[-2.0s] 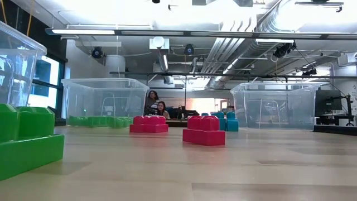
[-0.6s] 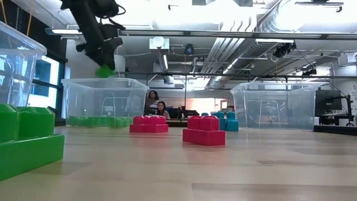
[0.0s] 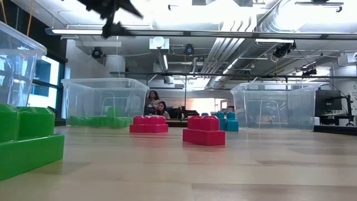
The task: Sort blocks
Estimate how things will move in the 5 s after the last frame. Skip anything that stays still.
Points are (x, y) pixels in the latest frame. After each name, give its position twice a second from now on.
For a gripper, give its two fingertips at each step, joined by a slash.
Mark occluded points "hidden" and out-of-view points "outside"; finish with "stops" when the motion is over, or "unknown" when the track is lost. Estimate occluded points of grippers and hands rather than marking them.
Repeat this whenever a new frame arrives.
robot's left gripper: (137, 35)/(144, 17) outside outside outside outside stops
robot's right gripper: outside/(215, 2) (206, 99)/(214, 99) (202, 111)/(210, 112) (192, 104)/(200, 105) (209, 110)/(216, 110) (198, 102)/(205, 103) (192, 115)/(200, 116) (201, 117)/(209, 118) (202, 124)/(210, 124) (205, 129)/(210, 129) (208, 105)/(208, 105)

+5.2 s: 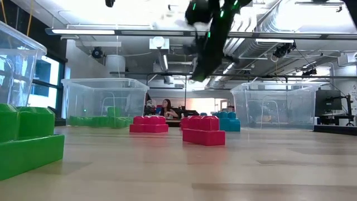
green block: (199, 74) (152, 54) (136, 64) (123, 77) (102, 102) (91, 114) stops
green block: (25, 141) (25, 141) (25, 141) (25, 141) (25, 141) (25, 141) (25, 141) (25, 141) (25, 141) (27, 142) (35, 144)
robot's left gripper: outside outside outside outside outside outside (159, 3)/outside (143, 38)/outside (58, 89)/(97, 72) (27, 105)/(82, 87) (65, 125)/(121, 106)
robot's right gripper: (202, 79)/(202, 79) (151, 58)/(151, 58) (136, 66)/(136, 66) (127, 72)/(128, 73) (129, 59)/(136, 67) (186, 48)/(192, 54) (255, 19)/(263, 26) (329, 45)/(334, 53) (349, 66)/(350, 77) (331, 67)/(333, 78) (328, 67)/(329, 78)

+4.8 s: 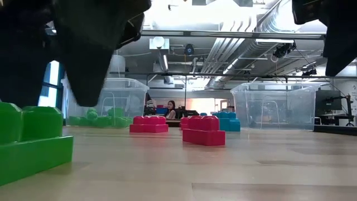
green block: (30, 143) (44, 147) (44, 145) (72, 100) (107, 44) (117, 44) (110, 83) (105, 114) stops
robot's left gripper: (26, 121)/(86, 104) (67, 120)/(117, 97) (22, 161)/(54, 160) (67, 153)/(73, 154) (144, 23)/(149, 19) (119, 62)/(122, 63) (117, 78)/(125, 75) (153, 11)/outside (155, 1)/outside (159, 5)/outside (159, 6)/outside
robot's right gripper: (328, 67)/(329, 78) (328, 67)/(329, 78) (324, 68)/(325, 78) (324, 68)/(325, 78) (307, 43)/(307, 59) (235, 2)/(242, 22) (216, 6)/(224, 24) outside/(215, 16) (347, 58)/(342, 70) outside outside

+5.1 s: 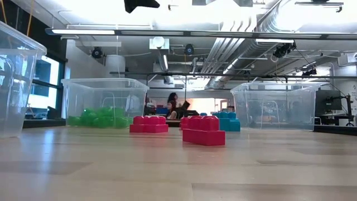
green block: hidden hidden hidden (331, 132) (332, 134) (325, 125) (292, 80) (259, 36) (233, 0) hidden hidden
robot's left gripper: (159, 6)/outside (159, 8)/outside (159, 8)/outside (158, 9)/outside (158, 10)/outside (157, 12)/outside (159, 9)/outside outside outside outside outside
robot's right gripper: outside outside outside (308, 56)/(308, 56) (304, 60)/(307, 63) (331, 107)/(343, 111) (343, 150)/(350, 148) (310, 80)/(310, 80) outside outside outside

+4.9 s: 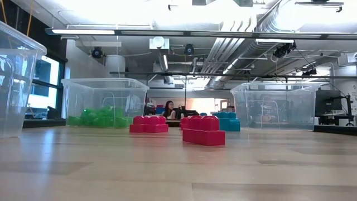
green block: hidden hidden hidden (109, 59) (104, 106) (101, 111) stops
robot's left gripper: outside outside outside (115, 57)/(119, 58) (109, 68)/(117, 67) (143, 37)/(148, 19) (164, 23)/outside (169, 25)/(171, 4) (168, 27)/(168, 6) (169, 27)/(171, 6) (170, 25)/(172, 4)

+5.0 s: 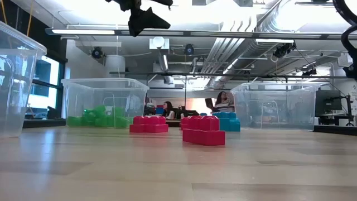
blue block: hidden (340, 52) (263, 26) (264, 101) (257, 120) stops
robot's left gripper: (170, 25)/(172, 4) (173, 5)/outside (177, 3)/outside outside outside (160, 9)/outside (158, 19)/(162, 3) (156, 22)/(160, 7) (154, 24)/(157, 11) stops
robot's right gripper: outside (350, 63)/(353, 65) (262, 32)/(264, 33) (260, 49)/(269, 51) (229, 51)/(240, 59) (208, 86)/(222, 89) (211, 104)/(224, 103) (212, 106)/(225, 105) (206, 98)/(217, 97) (214, 99)/(220, 98) (227, 106)/(227, 103)

